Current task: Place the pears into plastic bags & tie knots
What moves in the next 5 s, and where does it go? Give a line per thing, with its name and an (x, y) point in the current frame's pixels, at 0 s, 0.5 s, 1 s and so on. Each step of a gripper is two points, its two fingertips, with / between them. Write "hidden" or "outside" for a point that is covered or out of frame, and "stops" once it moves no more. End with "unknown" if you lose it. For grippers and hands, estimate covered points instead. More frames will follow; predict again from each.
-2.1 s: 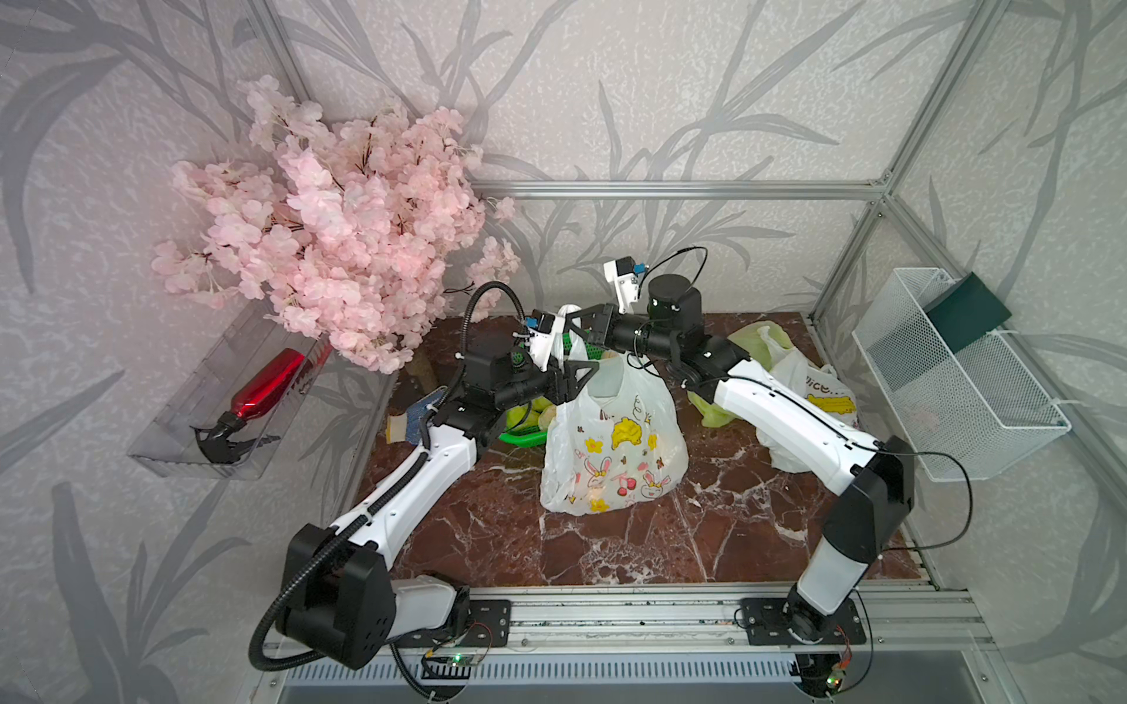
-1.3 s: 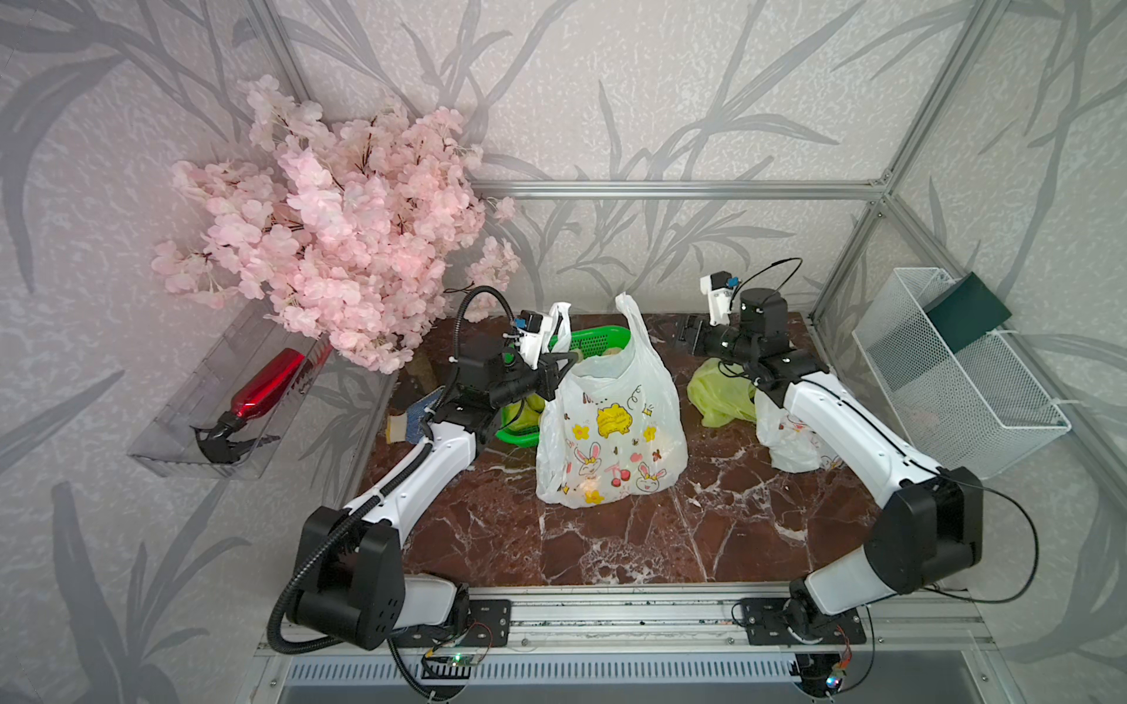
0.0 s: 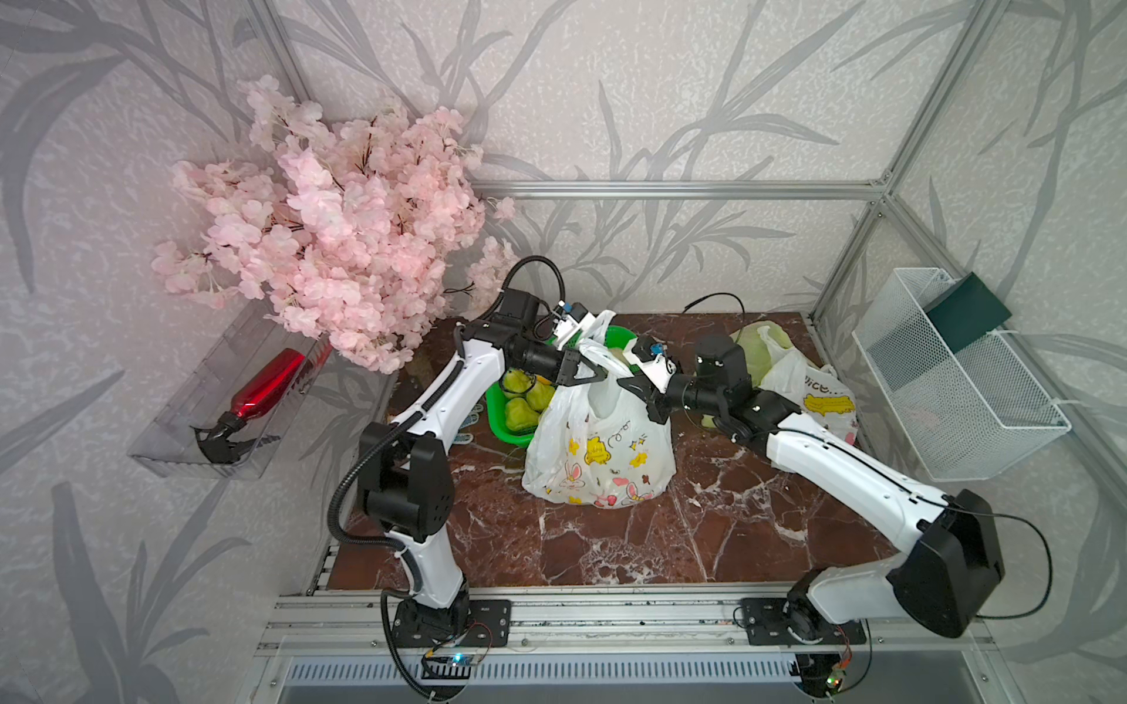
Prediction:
robot's left gripper: (603, 377)/(603, 377) (597, 389)/(603, 397) (601, 369)/(606, 376) (602, 378)/(602, 378) (602, 381)/(603, 382) (599, 382)/(599, 382) (595, 380)/(596, 380) (596, 383)/(596, 383) (581, 396)/(586, 401) (585, 388)/(586, 388) (585, 385)/(585, 385)
robot's right gripper: (619, 380)/(619, 380) (613, 386)/(613, 386) (602, 389)/(602, 389) (620, 365)/(634, 353) (600, 321)/(614, 321) (598, 324)/(598, 324) (607, 347)/(607, 347) (594, 422)/(594, 422) (596, 403)/(596, 403) (583, 417)/(584, 416) (600, 397)/(613, 372)

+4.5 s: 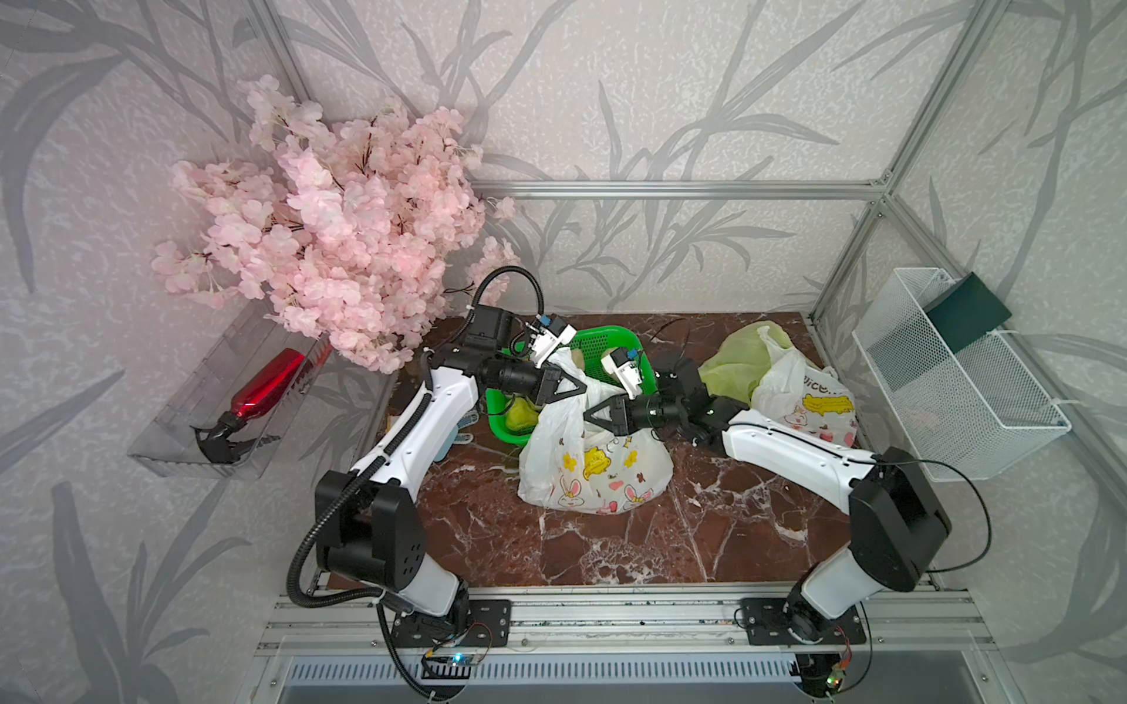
robot's left gripper: (585, 388)/(586, 388) (585, 385)/(585, 385) (587, 386)/(587, 386) (589, 378)/(590, 378) (587, 378)/(590, 381) (595, 402)/(603, 411) (545, 378)/(555, 388) (567, 362)/(571, 364) (561, 346)/(563, 347) (580, 370)/(582, 372) (580, 374)/(590, 381)
robot's right gripper: (583, 417)/(584, 416) (600, 397)/(613, 372) (593, 405)/(599, 385) (584, 384)/(584, 383) (586, 382)/(586, 381) (577, 357)/(577, 357) (588, 341)/(588, 341) (581, 348)/(581, 348) (580, 350)/(580, 350) stops

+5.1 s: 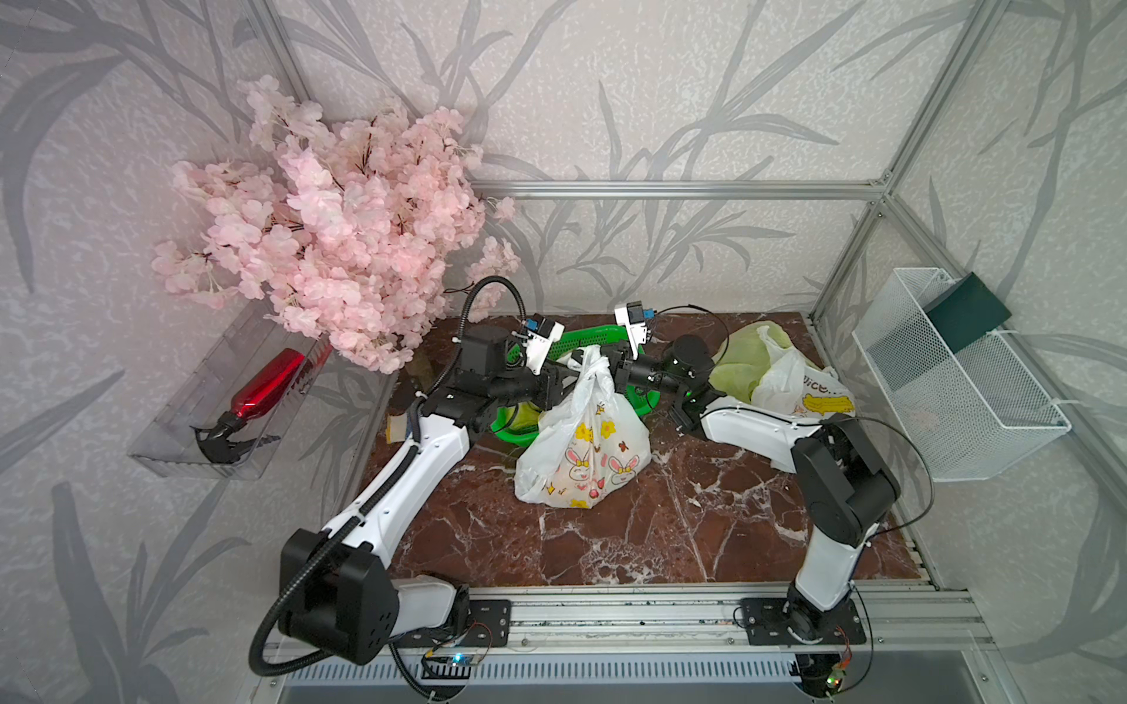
white printed plastic bag: (585, 438) (582, 440) (579, 442) (575, 445) (572, 447) (572, 447) (574, 451) (587, 460) (593, 477) (597, 454) (616, 366)
robot's left gripper: (571, 369)/(582, 376) (564, 366)/(576, 372) (572, 367)/(573, 367) (552, 363)/(553, 363) (553, 367)/(553, 368) (553, 369)/(553, 369) (542, 368)/(543, 369) (502, 416)/(503, 416) (494, 393)/(508, 393) (492, 384)/(506, 384) (518, 375)/(530, 375)
robot's right gripper: (574, 354)/(574, 353) (573, 355)/(573, 355) (571, 357)/(571, 357) (607, 366)/(613, 364) (571, 402)/(589, 394) (560, 402)/(579, 397) (593, 399)/(593, 399) (677, 431)/(677, 431) (606, 436)/(641, 416) (581, 458)/(586, 454) (646, 336)/(646, 336)

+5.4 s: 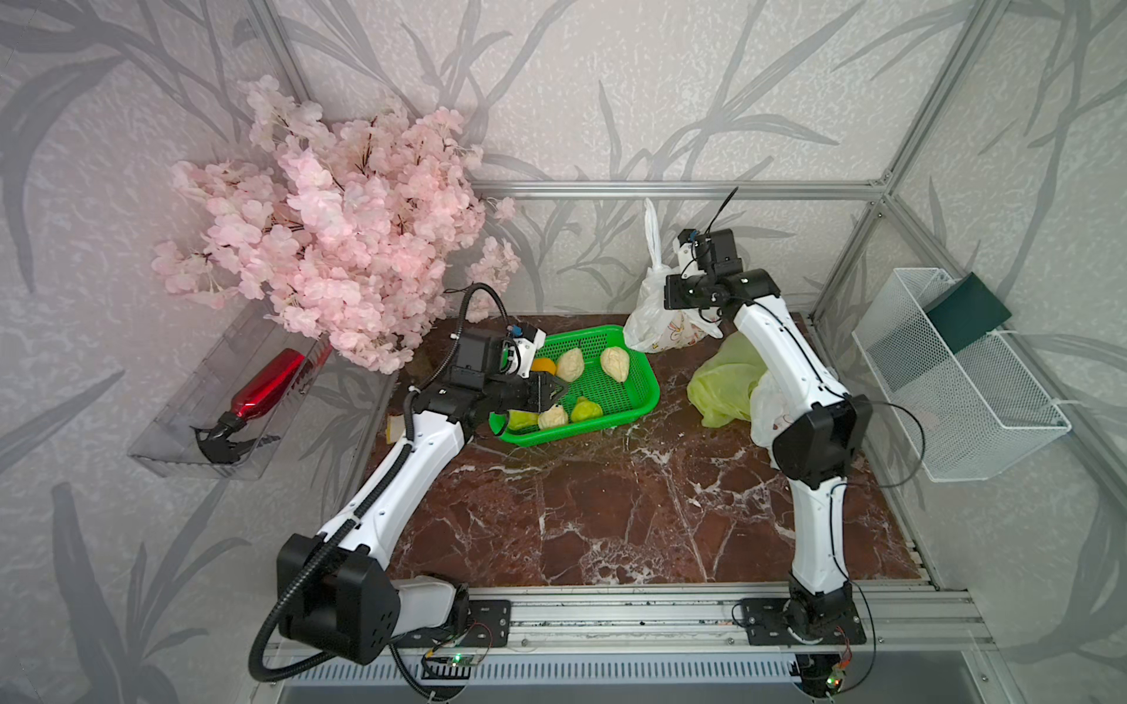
white printed plastic bag: (805, 412) (805, 412) (803, 414) (779, 419) (718, 426) (657, 432) (616, 437) (614, 442) (611, 463) (591, 456) (569, 446)
robot's left gripper: (555, 386)/(566, 387) (558, 390)/(569, 392) (561, 393)/(573, 394) (562, 394)/(573, 395) (558, 393)/(568, 393) (506, 373)/(526, 367) (542, 383)/(566, 378) (544, 386)/(575, 376) (526, 402)/(560, 391) (549, 420)/(566, 408) (517, 368)/(518, 368)
robot's right gripper: (664, 290)/(664, 290) (669, 322)/(694, 319) (750, 357)/(794, 360) (762, 394)/(769, 396) (686, 352)/(686, 352) (557, 457)/(582, 437) (666, 354)/(701, 360) (650, 374)/(661, 378) (650, 387)/(650, 387) (644, 373)/(644, 373) (672, 352)/(691, 361)

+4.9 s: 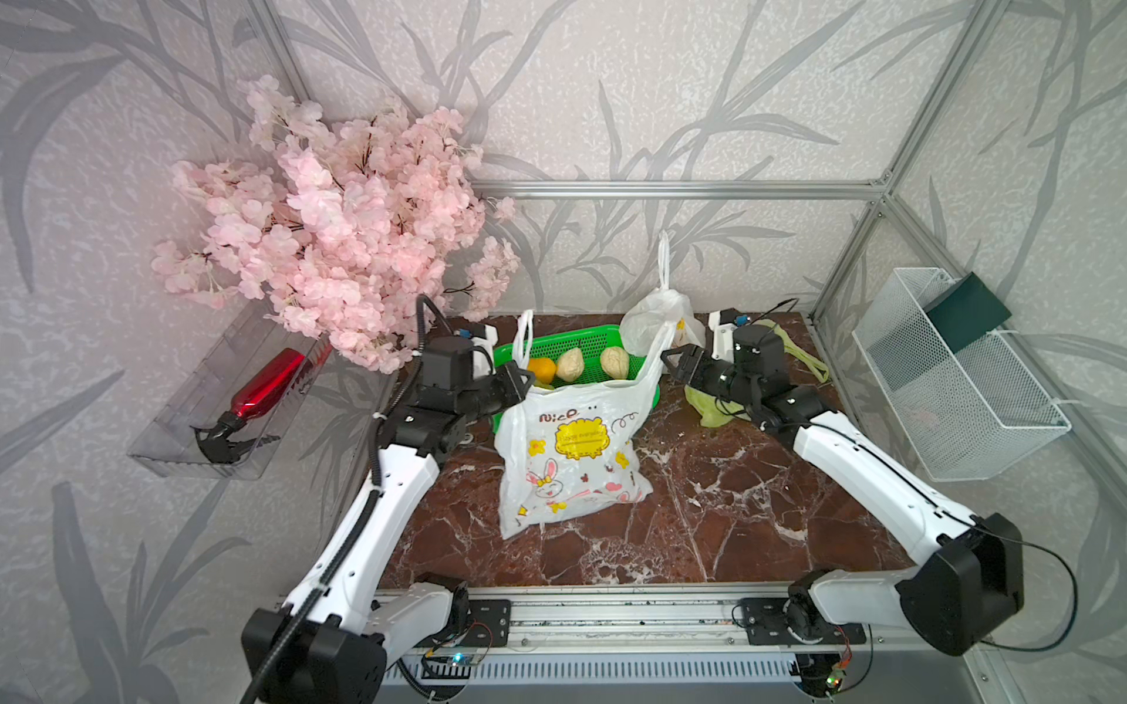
white printed plastic bag: (660, 324) (678, 322) (696, 320) (711, 319) stops
white printed plastic bag: (572, 447) (547, 440) (521, 433) (502, 414) (509, 399) (513, 399) (521, 404) (524, 409) stops
green plastic basket: (572, 385) (602, 392) (632, 398) (656, 404) stops
yellow-green plastic bag: (750, 375) (761, 369) (772, 363) (781, 359) stops
green pear: hidden hidden hidden (625, 416) (629, 417) (633, 419) (604, 399) (563, 382) hidden hidden hidden
orange pear: (537, 368) (565, 376) (592, 383) (615, 389) (616, 389) (616, 389) (616, 393) (616, 394) hidden (618, 394) (618, 394)
cream pear: (570, 364) (596, 370) (622, 376) (644, 380) hidden hidden (645, 383) (645, 385) hidden hidden (648, 383)
cream pear: (615, 363) (640, 366) (665, 369) (686, 372) (688, 373) (688, 373) hidden hidden (688, 373) hidden (688, 373)
robot's left gripper: (531, 375)/(531, 375) (489, 353)/(490, 352) (472, 355)/(472, 355) (481, 341)/(482, 341) (492, 339)/(492, 339) (494, 346)/(494, 346) (508, 351)/(508, 351) (516, 357)/(517, 358) (514, 362)/(515, 362) (488, 371)/(489, 371) (481, 369)/(482, 368)
robot's right gripper: (662, 355)/(679, 363) (627, 370)/(640, 372) (632, 390)/(644, 390) (701, 397)/(720, 400) (622, 411)/(652, 403) (621, 406)/(633, 402) (619, 370)/(628, 368) (541, 395)/(550, 393) (526, 397)/(554, 393) (615, 382)/(634, 376) (624, 427)/(644, 423)

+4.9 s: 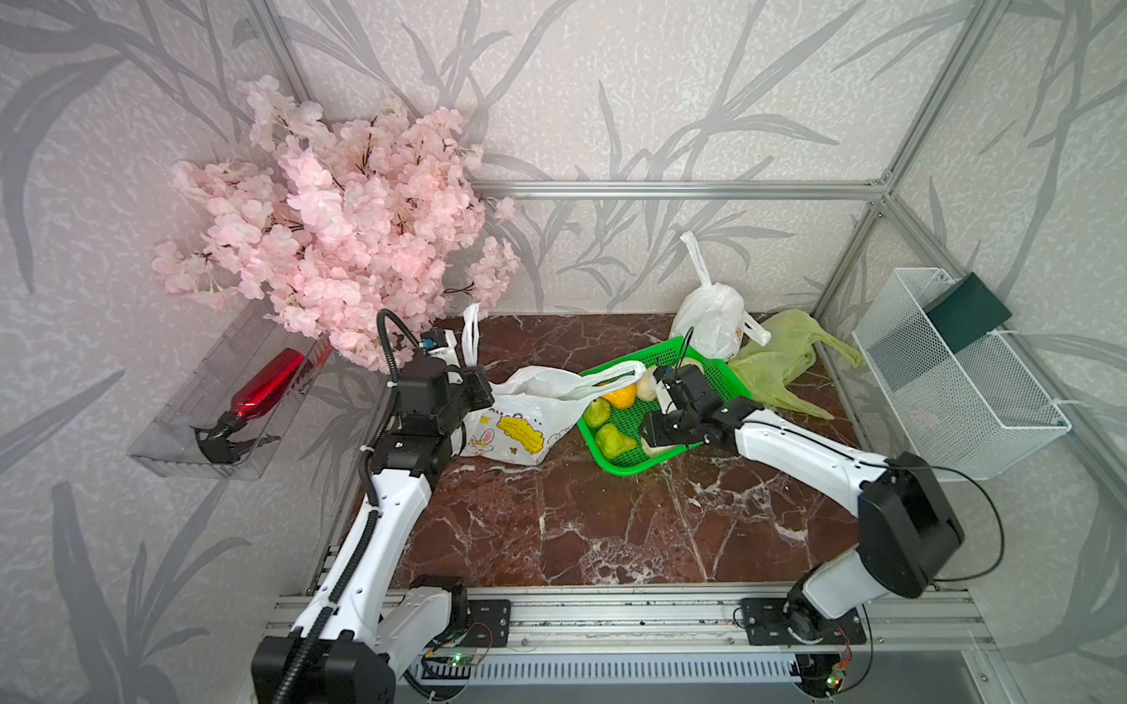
green pear: (597, 412) (598, 412) (599, 412) (623, 405) (562, 367) (548, 398) hidden hidden hidden hidden hidden
cream pear: (648, 384) (648, 382) (648, 380) (646, 380) (645, 385) hidden hidden hidden (645, 387) (653, 396) (606, 368)
robot's left gripper: (480, 369)/(481, 368) (491, 366)/(491, 366) (493, 368)/(494, 368) (500, 363)/(500, 363) (511, 363)/(512, 363) (516, 370)/(516, 370) (502, 373)/(502, 372) (499, 370)/(500, 370) (504, 369)/(505, 369) stops
robot's right gripper: (637, 430)/(653, 428) (583, 412)/(610, 408) (595, 404)/(605, 403) (627, 397)/(635, 396) (557, 358)/(564, 358) (534, 407)/(544, 406) (550, 396)/(572, 390) (644, 418)/(671, 413) (632, 384)/(664, 385) (643, 388)/(667, 389) (591, 376)/(617, 371)

